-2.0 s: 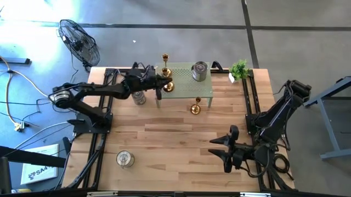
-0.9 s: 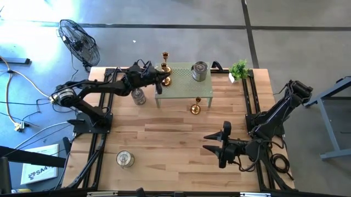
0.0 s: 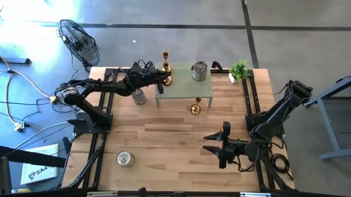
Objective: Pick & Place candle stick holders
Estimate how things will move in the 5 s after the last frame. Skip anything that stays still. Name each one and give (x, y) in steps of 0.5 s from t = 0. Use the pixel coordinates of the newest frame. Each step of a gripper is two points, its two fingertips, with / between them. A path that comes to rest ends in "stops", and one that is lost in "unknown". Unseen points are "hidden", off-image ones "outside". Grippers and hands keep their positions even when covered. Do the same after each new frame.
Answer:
robot's left gripper: (171, 74)/(171, 74) (170, 74)/(171, 76) (171, 74)/(171, 76) (171, 75)/(172, 77) (170, 72)/(173, 79) (170, 71)/(173, 80) (170, 71)/(173, 80) (166, 72)/(170, 81) (156, 73)/(162, 81) (147, 80)/(152, 88) (142, 85)/(148, 93)

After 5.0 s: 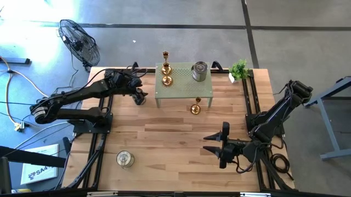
robot's left gripper: (142, 85)/(148, 93) (141, 89)/(146, 97) (137, 85)/(145, 94) (135, 82)/(143, 92) (135, 90)/(140, 101) (131, 91)/(133, 103) (134, 89)/(136, 103) (133, 87)/(136, 99) (135, 89)/(138, 100) stops

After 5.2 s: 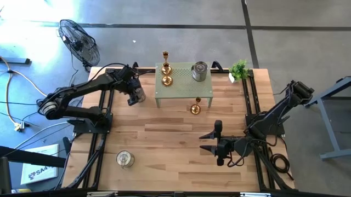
cylindrical glass candle holder: (138, 94) (138, 94) (138, 94) (138, 93) (137, 92) (138, 93) (140, 94) (141, 96) (142, 95) (145, 95) (146, 99)
robot's left gripper: (136, 87)/(139, 99) (136, 88)/(139, 100) (135, 85)/(138, 98) (136, 85)/(139, 97) (133, 84)/(138, 95) (134, 87)/(138, 98) (137, 89)/(141, 100) (140, 92)/(143, 102) (139, 94)/(143, 103) (143, 94)/(146, 102) (144, 99)/(147, 107)

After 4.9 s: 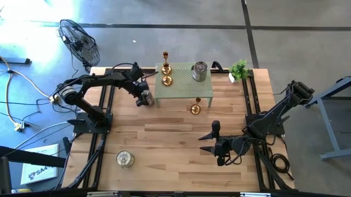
cylindrical glass candle holder: (146, 98) (145, 104) (147, 111) (150, 119) (154, 126) (157, 131) (160, 128) (168, 123) (177, 119) (182, 118) (184, 118)
robot's left gripper: (145, 98)/(148, 105) (145, 105)/(147, 111) (148, 113)/(146, 119) (149, 119)/(146, 126) (153, 128)/(149, 135) (160, 130)/(154, 138) (160, 129)/(155, 137) (171, 118)/(166, 129) (179, 112)/(174, 125) (185, 110)/(180, 124) (188, 111)/(183, 125)
robot's right gripper: (200, 148)/(199, 140) (200, 148)/(199, 140) (200, 148)/(199, 140) (200, 148)/(199, 141) (199, 147)/(198, 139) (198, 147)/(197, 139) (199, 153)/(197, 139) (196, 142)/(198, 125) (194, 128)/(201, 112) (191, 129)/(196, 113) (188, 128)/(191, 112)

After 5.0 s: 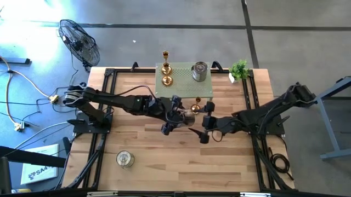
cylindrical glass candle holder: (184, 118) (184, 116) (185, 116) (185, 117) (185, 118) (185, 118) (186, 119) (186, 119) (187, 117) (189, 115) (190, 113)
robot's left gripper: (188, 111)/(183, 125) (188, 110)/(183, 124) (189, 110)/(184, 124) (189, 112)/(184, 125) (189, 111)/(184, 125) (189, 112)/(184, 125) (189, 112)/(184, 125) (189, 111)/(184, 125) (189, 108)/(184, 123) (188, 108)/(183, 123) (181, 108)/(178, 124)
robot's right gripper: (188, 128)/(191, 112) (184, 125)/(188, 110) (184, 123)/(188, 107) (183, 125)/(186, 109) (183, 124)/(186, 109) (183, 126)/(186, 110) (183, 126)/(185, 110) (183, 126)/(185, 112) (184, 126)/(186, 112) (184, 124)/(187, 110) (190, 120)/(194, 106)

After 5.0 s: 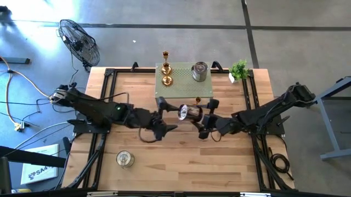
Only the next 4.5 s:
cylindrical glass candle holder: (190, 113) (209, 111) (227, 105) (243, 89) (248, 76) (209, 72) (197, 75) (201, 84) (204, 84) (205, 84)
robot's left gripper: (181, 108)/(178, 124) (171, 99)/(171, 115) (164, 102)/(163, 119) (164, 107)/(162, 122) (165, 108)/(163, 123) (166, 109)/(163, 124) (165, 117)/(159, 131) stops
robot's right gripper: (190, 120)/(194, 106) (199, 118)/(206, 104) (226, 116)/(233, 100) (241, 98)/(246, 81) (238, 87)/(245, 69) (201, 81)/(206, 67) (192, 87)/(197, 76) (200, 93)/(204, 82) (202, 92)/(208, 83) (202, 93)/(208, 84)

